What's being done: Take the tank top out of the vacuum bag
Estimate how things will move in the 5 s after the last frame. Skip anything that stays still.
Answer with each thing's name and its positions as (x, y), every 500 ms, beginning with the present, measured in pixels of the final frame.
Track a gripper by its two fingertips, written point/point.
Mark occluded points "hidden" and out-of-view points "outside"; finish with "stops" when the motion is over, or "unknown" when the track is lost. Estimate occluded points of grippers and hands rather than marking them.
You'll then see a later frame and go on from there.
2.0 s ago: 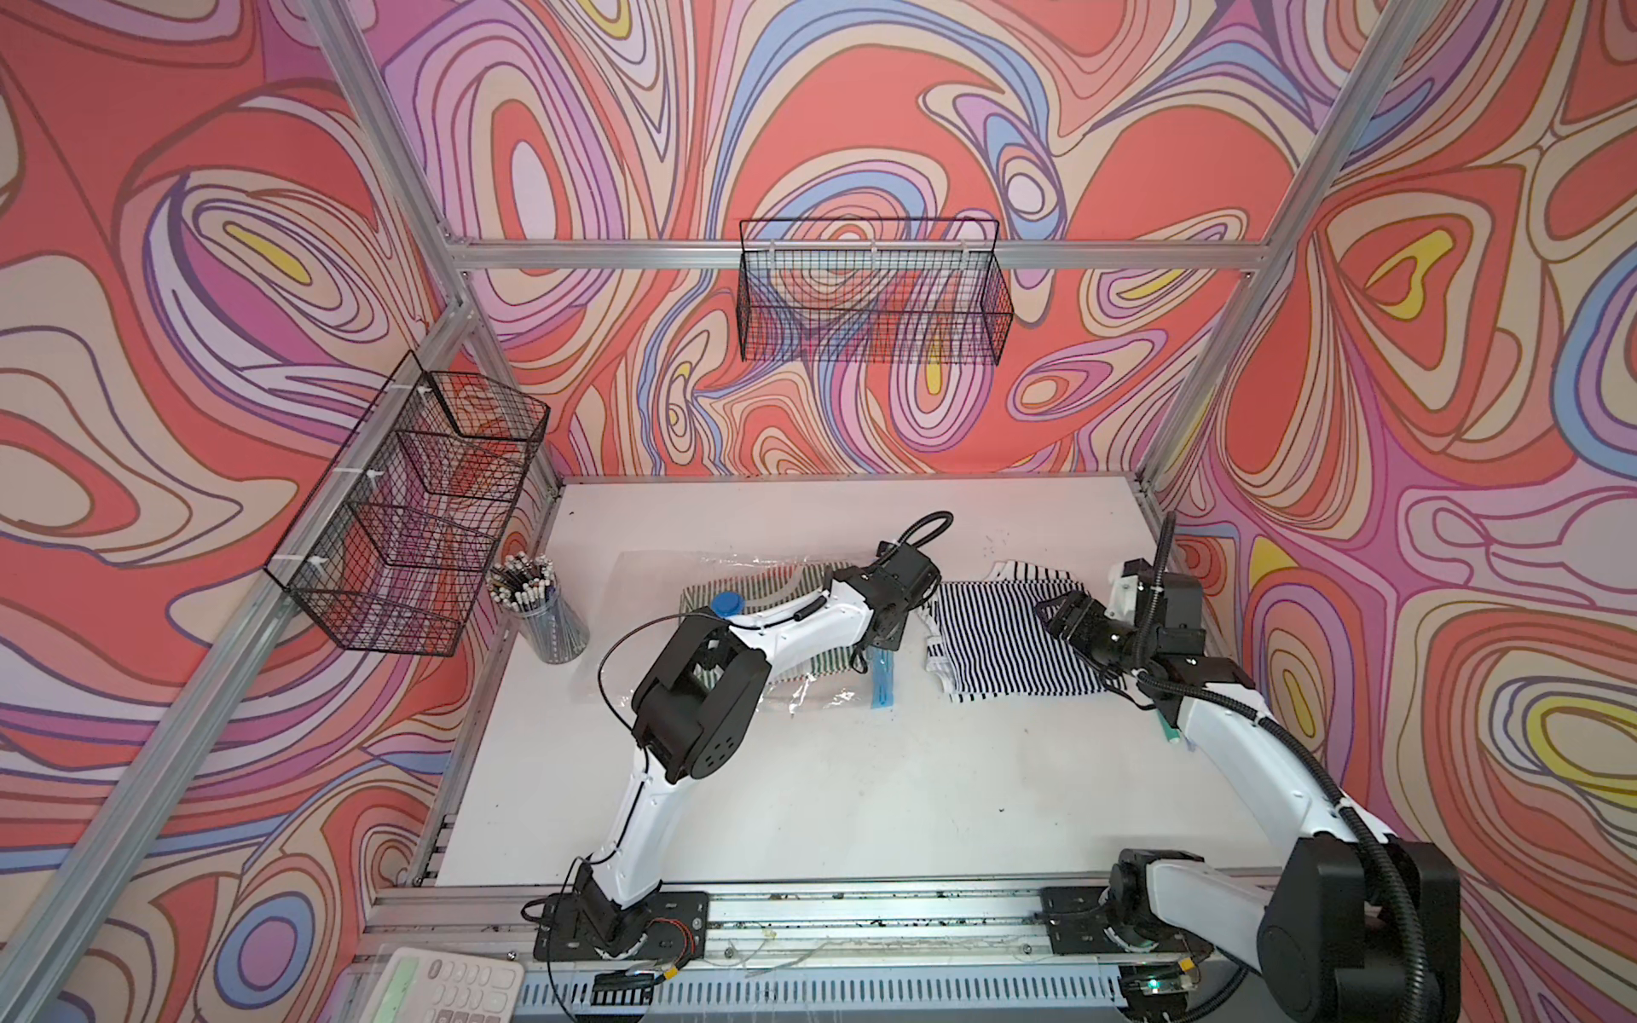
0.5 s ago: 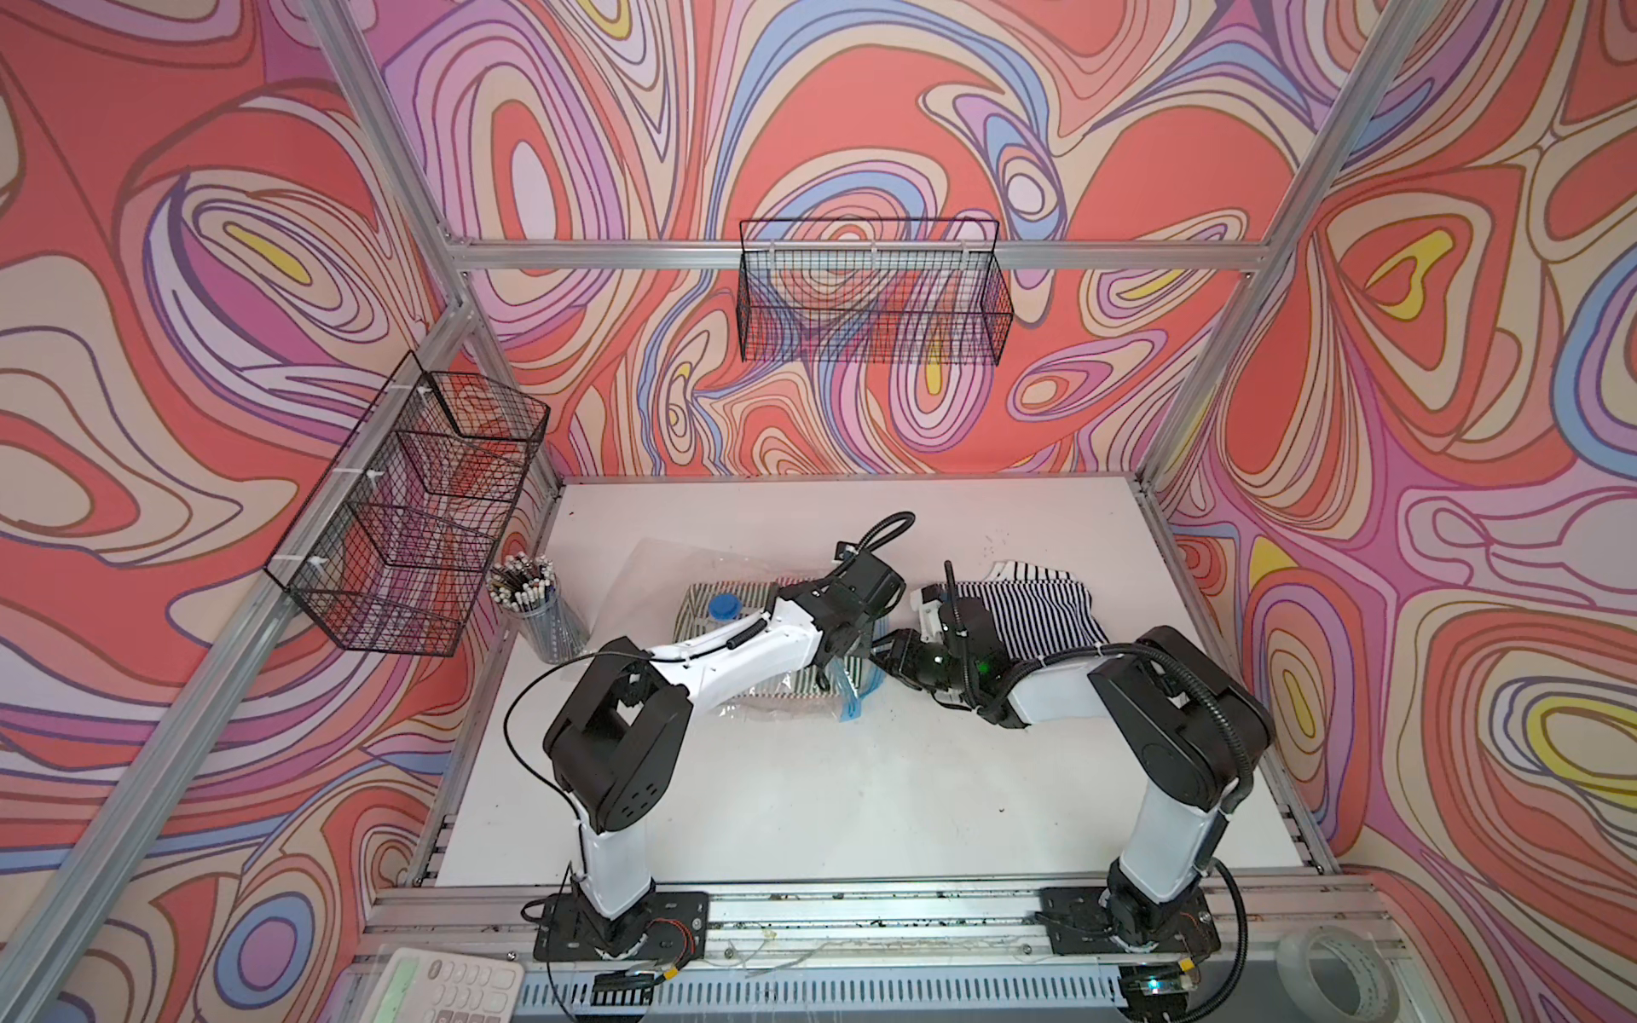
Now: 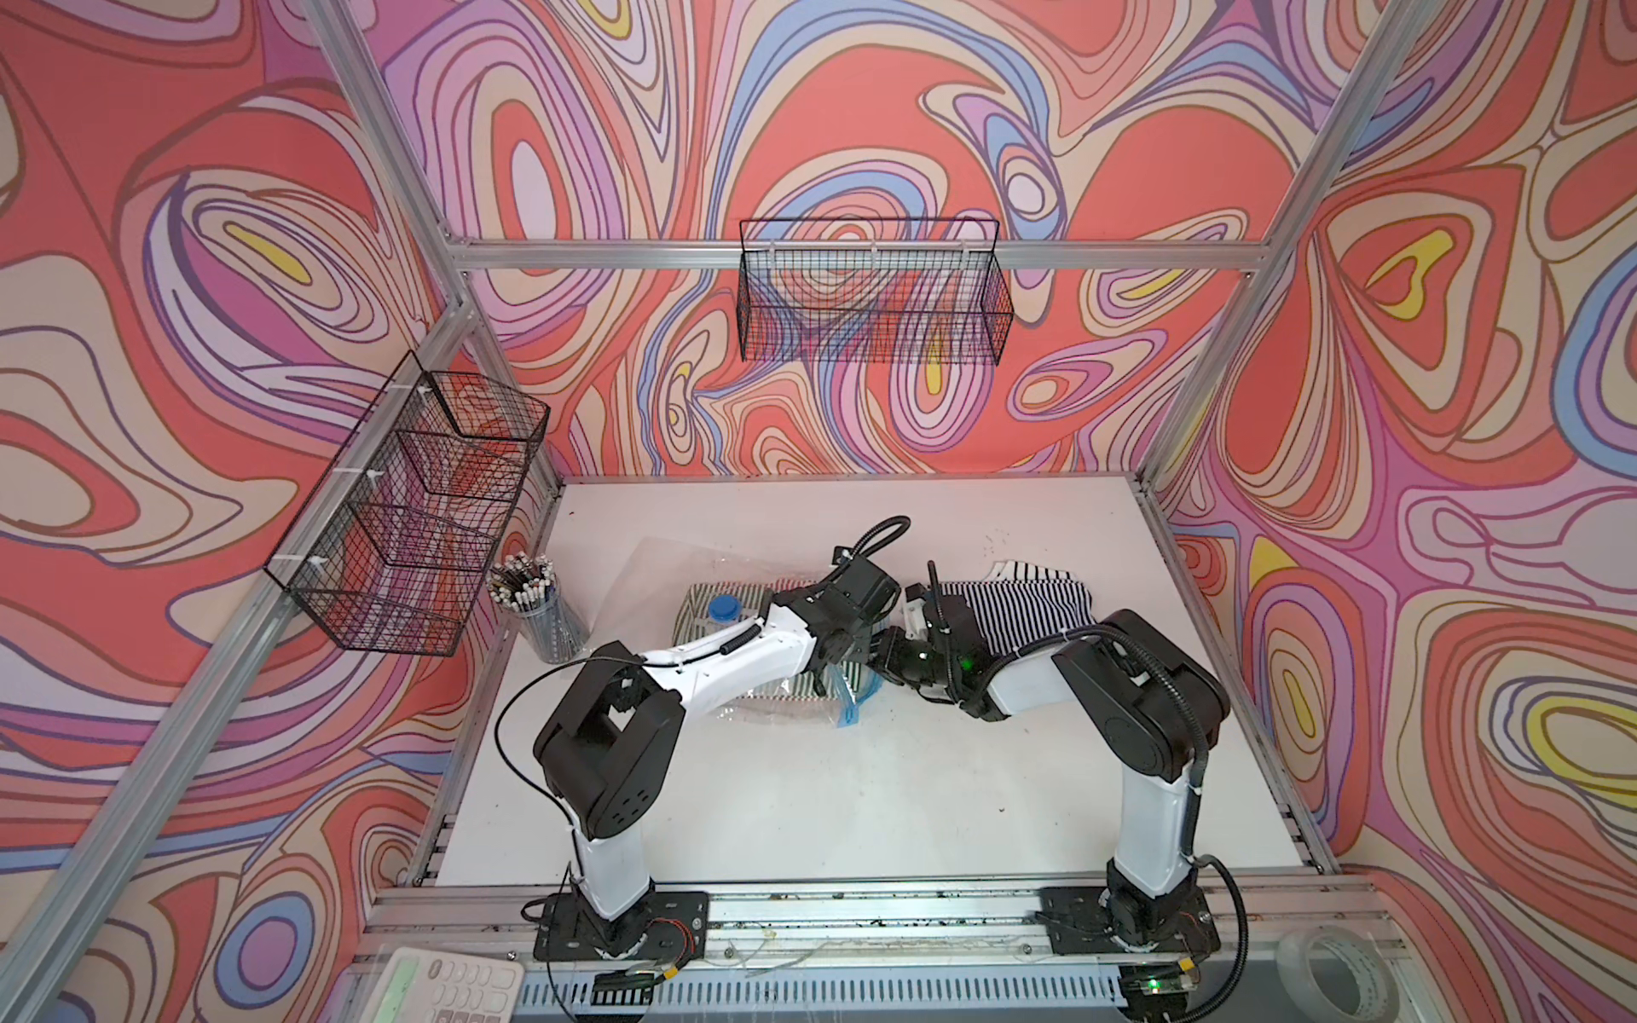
green striped tank top: (770, 634) (770, 634) (786, 636) (803, 637) (816, 632) (816, 634) (840, 626) (865, 618) (886, 618) (906, 619) (927, 621)
robot's left gripper: (835, 630)/(836, 630) (834, 631)/(835, 631) (815, 627)/(816, 627) (807, 624)/(808, 624) (816, 608)/(817, 608) (790, 607)/(790, 607) (782, 604)/(783, 604) (781, 604)/(782, 604) (801, 606)/(802, 606) (813, 609)/(813, 609) (814, 611)/(815, 611)
robot's right gripper: (850, 650)/(855, 653) (853, 645)/(853, 645) (856, 626)/(856, 626) (872, 621)/(872, 621) (862, 625)/(862, 625) (871, 614)/(871, 614) (911, 593)/(911, 593) (946, 577)/(946, 577) (960, 580)/(960, 580) (979, 590)/(979, 590) (1005, 600)/(1005, 600)

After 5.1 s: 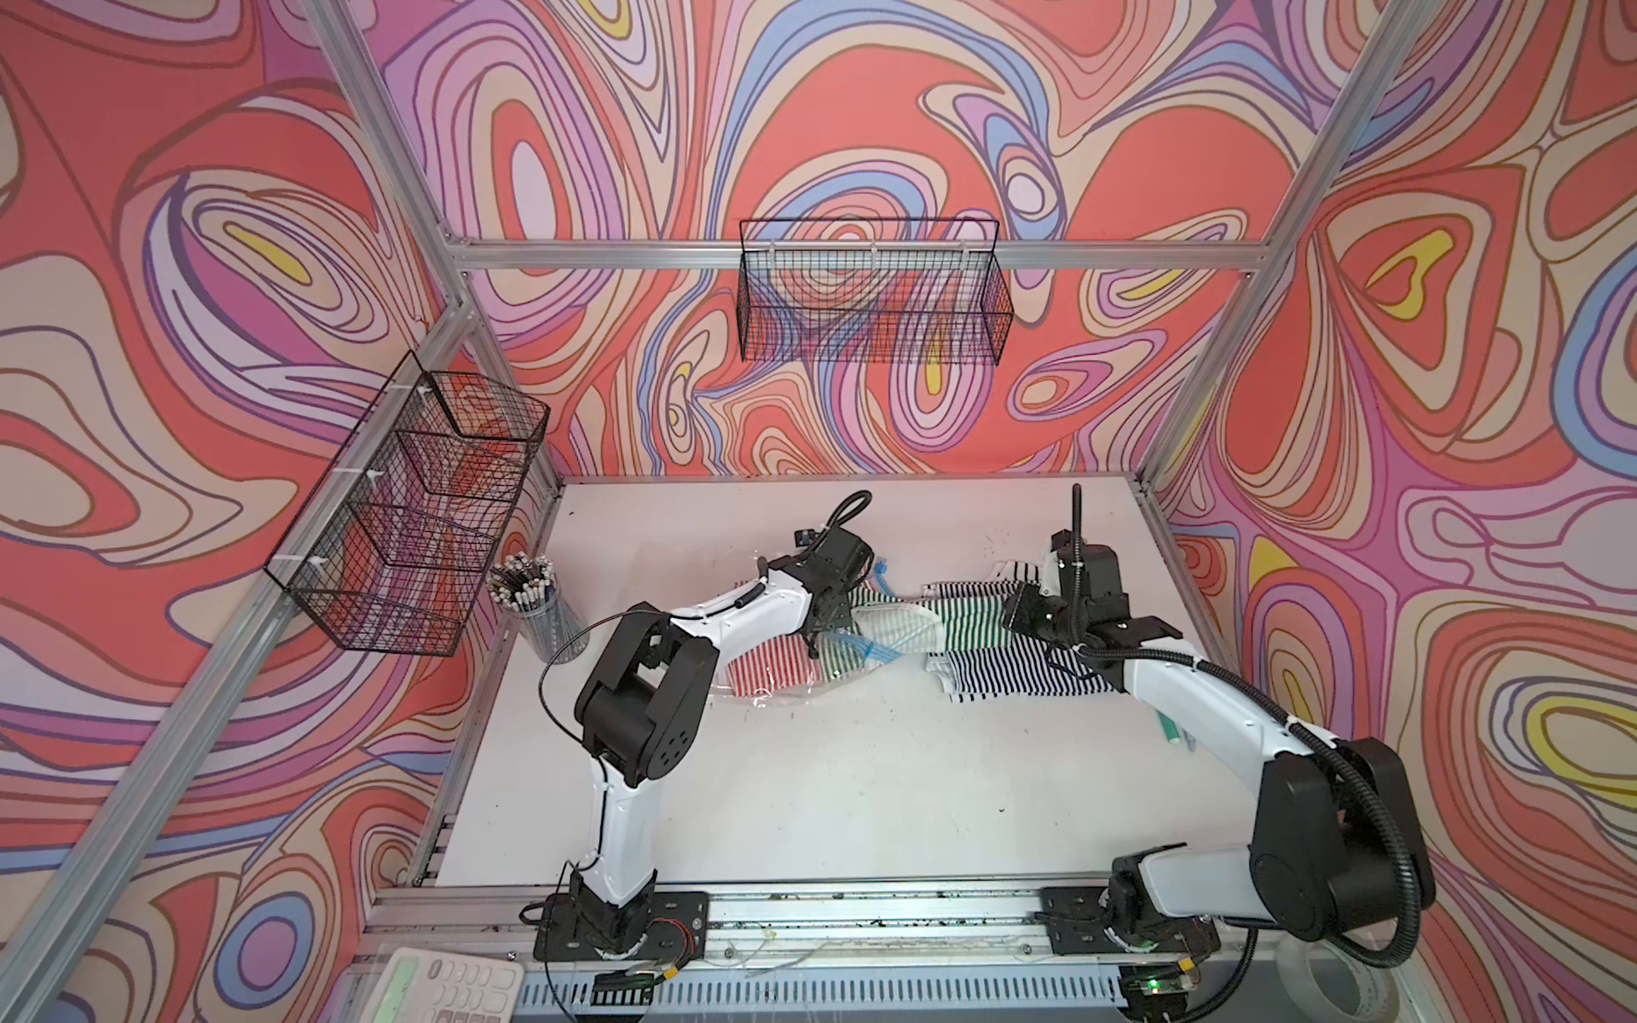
green striped tank top: (931, 621) (944, 623) (957, 624) (982, 627) (993, 627) (1004, 628) (1015, 629) stops
robot's left gripper: (814, 613)/(814, 613) (813, 615)/(814, 615) (811, 618)/(812, 618) (812, 618)/(813, 618) (811, 618)/(812, 617) (783, 610)/(809, 609) (851, 616)/(888, 621) (889, 654)/(922, 658) (905, 656)/(937, 660) (909, 666)/(941, 670) (920, 653)/(951, 657)
robot's right gripper: (1008, 603)/(1008, 603) (1018, 604)/(1018, 604) (1035, 609)/(1035, 609) (1066, 608)/(1066, 608) (1095, 597)/(1095, 597) (1115, 599)/(1115, 599) (1118, 605)/(1118, 605) (1115, 598)/(1115, 598) (1086, 584)/(1123, 605) (1100, 620)/(1138, 645) (1093, 621)/(1111, 634)

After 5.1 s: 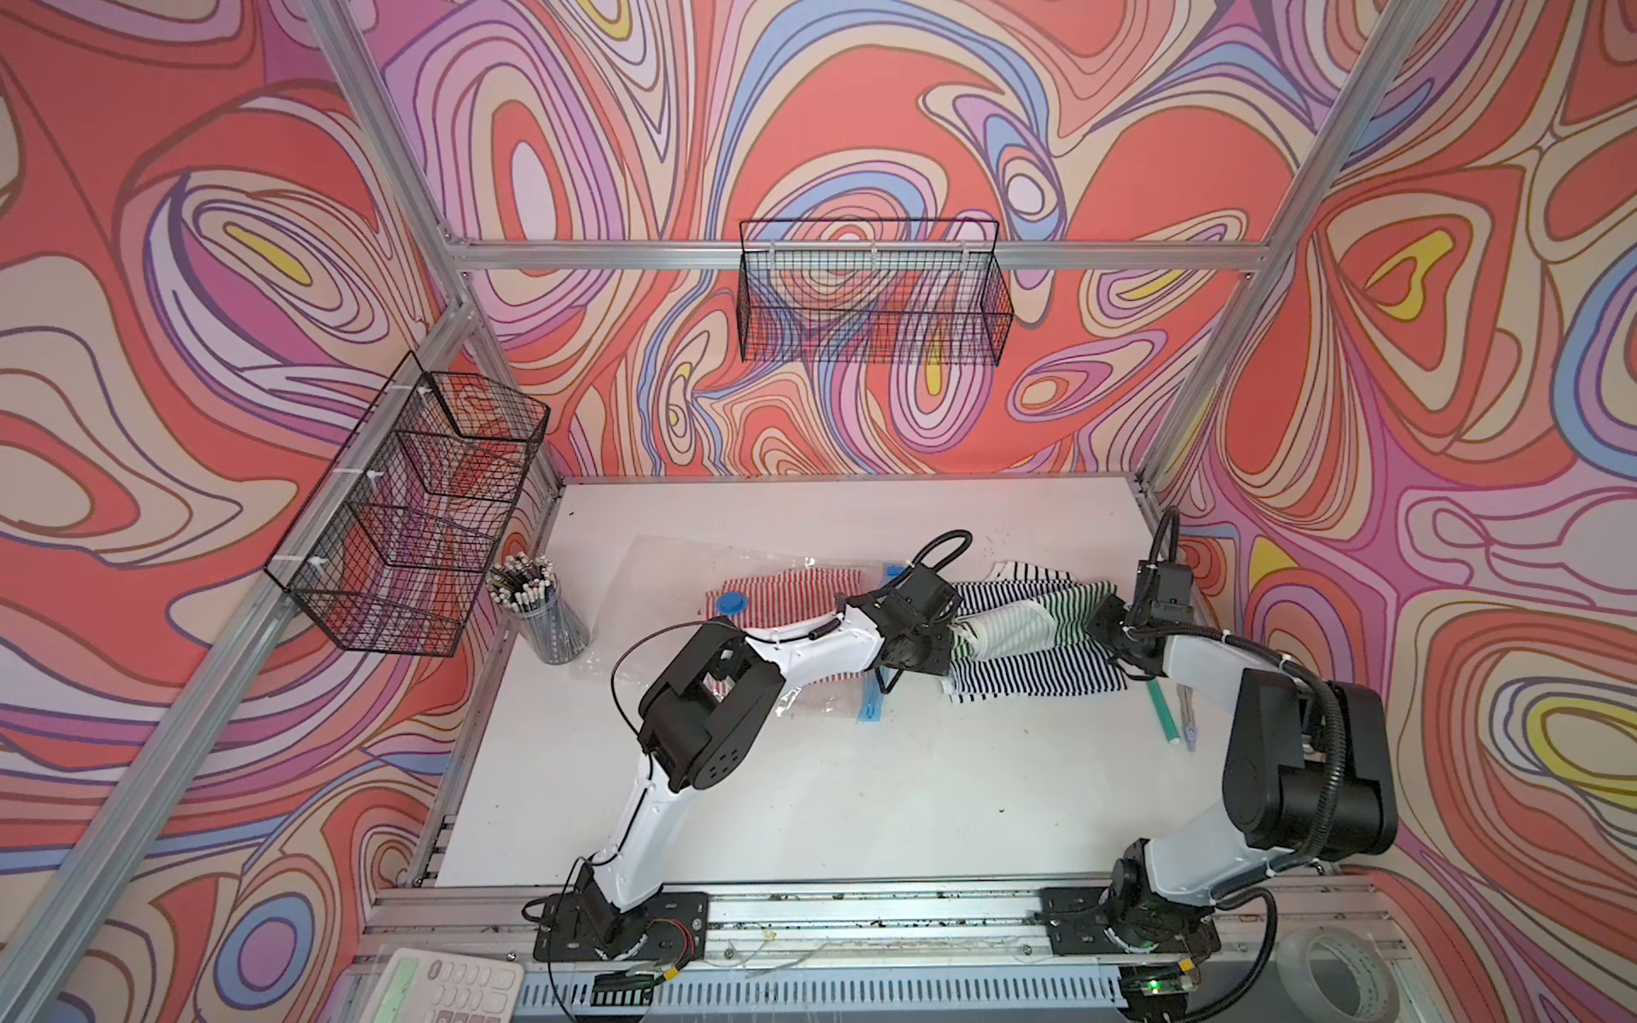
green striped tank top: (1026, 624) (1028, 619) (1026, 619) (1028, 624) (1020, 651) stops
robot's left gripper: (918, 653)/(949, 657) (931, 643)/(938, 644) (931, 642)/(933, 642) (936, 647)/(938, 647) (928, 680)/(930, 680) (885, 690)/(928, 696) (894, 653)/(935, 655) (901, 644)/(938, 646) (915, 642)/(937, 642) (927, 641)/(928, 641) (930, 626)/(932, 626)
robot's right gripper: (1093, 618)/(1110, 630) (1099, 618)/(1099, 618) (1105, 617)/(1105, 617) (1117, 628)/(1117, 628) (1123, 645)/(1123, 645) (1114, 629)/(1150, 651) (1106, 591)/(1139, 612) (1079, 589)/(1109, 609) (1071, 588)/(1100, 607) stops

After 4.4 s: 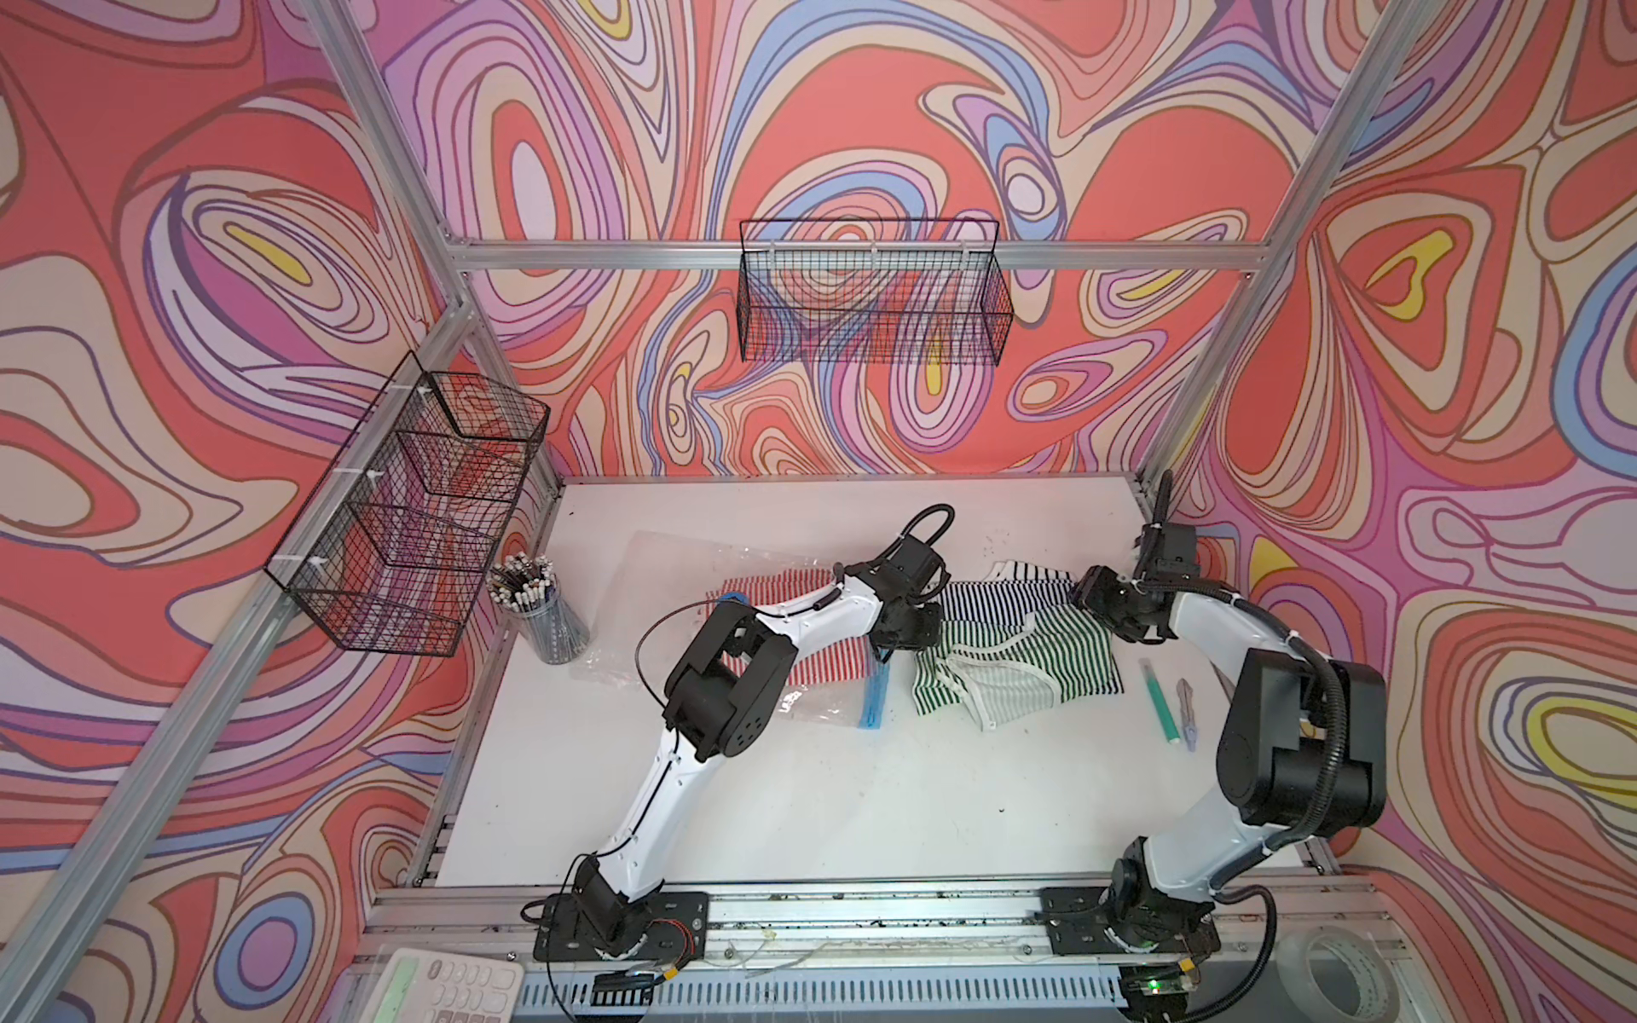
green striped tank top: (1018, 668) (1017, 663) (1015, 660) (1015, 644) stops
robot's left gripper: (927, 641)/(928, 641) (928, 632)/(930, 632) (940, 605)/(941, 605) (939, 603)/(940, 603) (931, 585)/(933, 585) (910, 592)/(943, 593) (888, 580)/(938, 582) (887, 609)/(935, 612) stops
robot's right gripper: (1070, 594)/(1099, 614) (1067, 598)/(1095, 616) (1078, 607)/(1078, 607) (1080, 576)/(1080, 576) (1091, 573)/(1091, 573) (1079, 560)/(1117, 581) (1097, 600)/(1133, 623) (1085, 626)/(1105, 640) (1083, 632)/(1096, 640) (1097, 637)/(1097, 637) (1118, 654)/(1118, 654)

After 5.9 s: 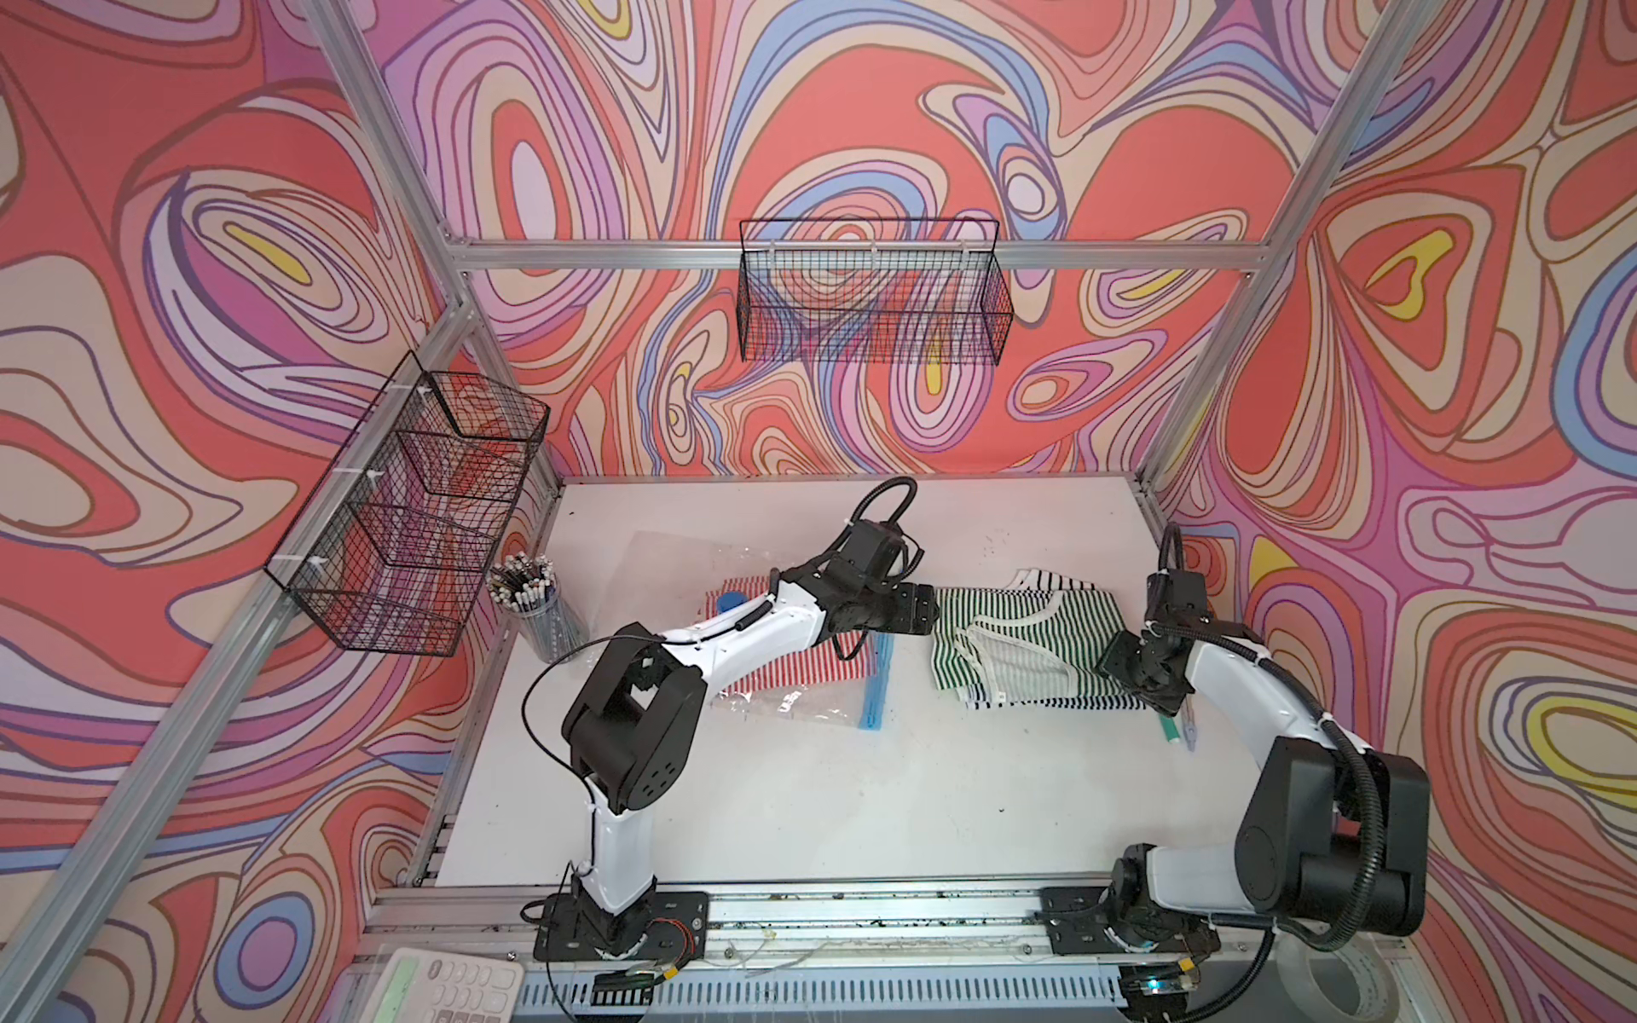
robot's left gripper: (890, 611)/(938, 614) (851, 612)/(906, 617) (852, 635)/(900, 645) (865, 634)/(870, 635) (860, 628)/(861, 629) (851, 623)/(852, 623) (842, 618)/(843, 618) stops
robot's right gripper: (1105, 670)/(1144, 694) (1067, 608)/(1116, 643) (1020, 601)/(1059, 632) (1022, 611)/(1059, 640) (950, 628)/(986, 647) (899, 632)/(929, 647) (867, 649)/(886, 657) (852, 659)/(863, 663) (862, 660)/(877, 664) (852, 655)/(864, 658) (857, 644)/(857, 644)

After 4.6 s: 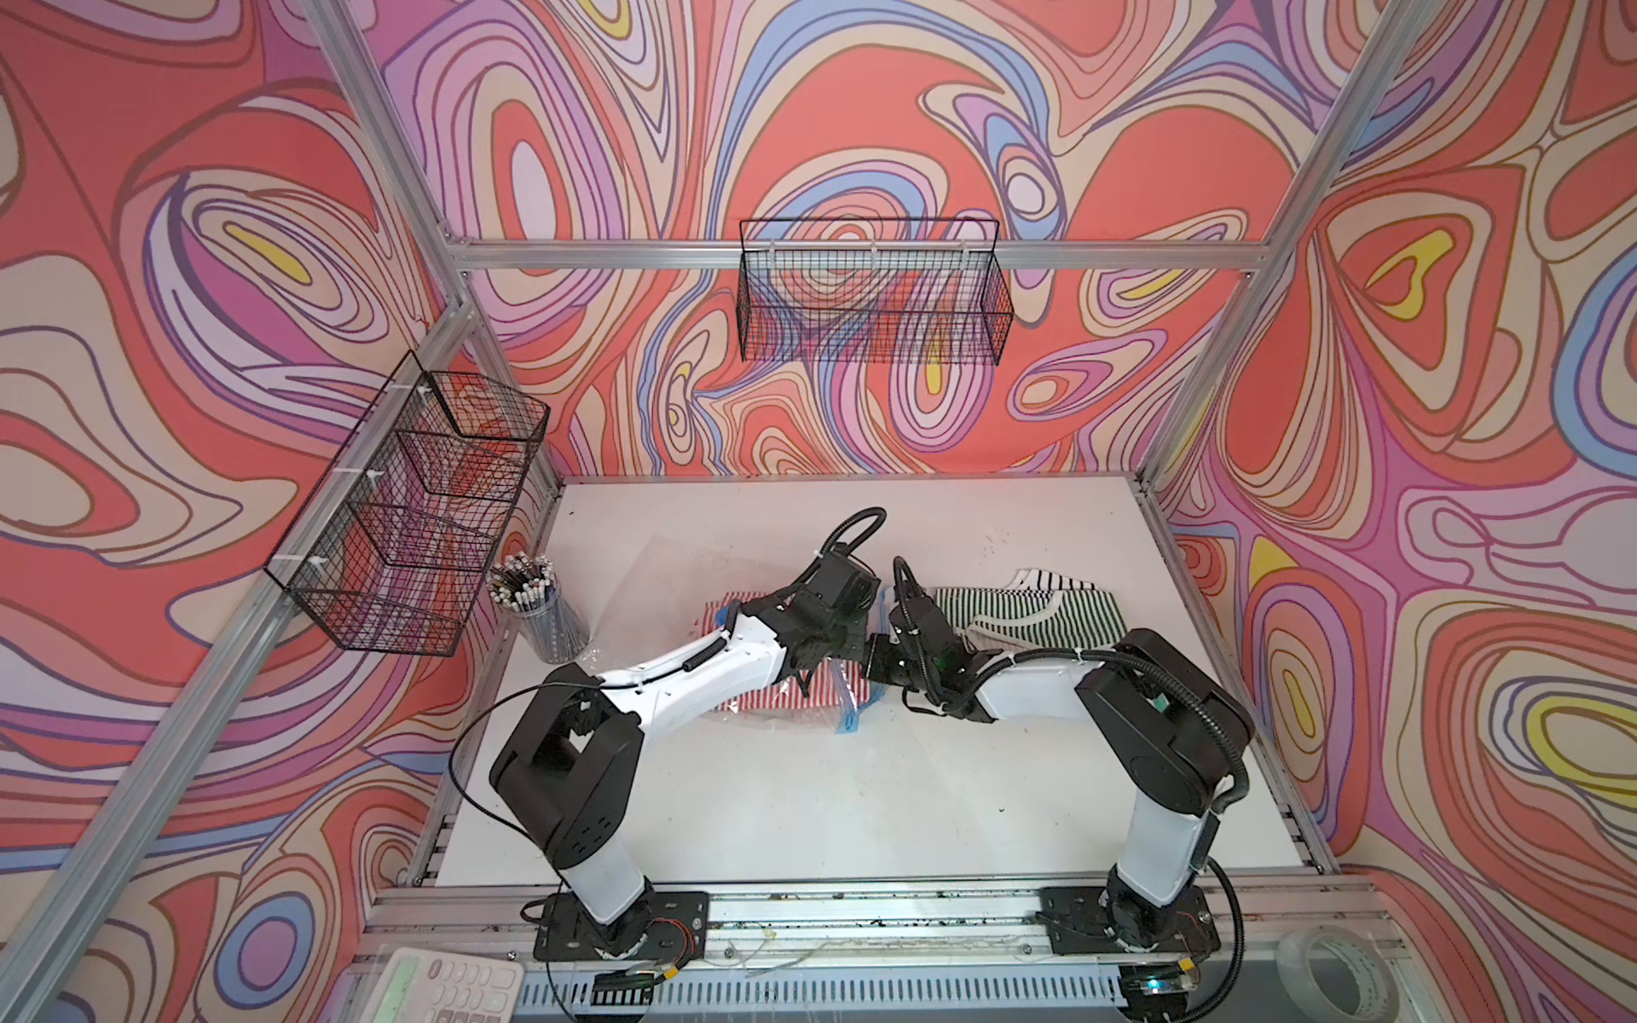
red striped tank top: (788, 650) (795, 647) (811, 644) (846, 631) (882, 617) (928, 610) (973, 614) (996, 623) (1017, 628) (1029, 629) (1037, 632)
robot's left gripper: (842, 626)/(843, 626) (830, 622)/(831, 622) (817, 612)/(818, 612) (810, 603)/(811, 603) (809, 604)/(810, 604) (809, 608)/(810, 608) (806, 609)/(807, 609) (805, 609)/(806, 609) (801, 612)/(802, 612) (800, 612)/(801, 612) (806, 603)/(835, 603)
robot's right gripper: (856, 653)/(858, 653) (857, 639)/(857, 639) (869, 620)/(869, 620) (901, 596)/(901, 596) (949, 580)/(949, 580) (998, 595)/(998, 595) (1056, 605)/(1056, 605) (1084, 607)/(1084, 607) (1112, 607)/(1112, 607) (1130, 606)/(1130, 606) (1113, 599)/(1152, 621)

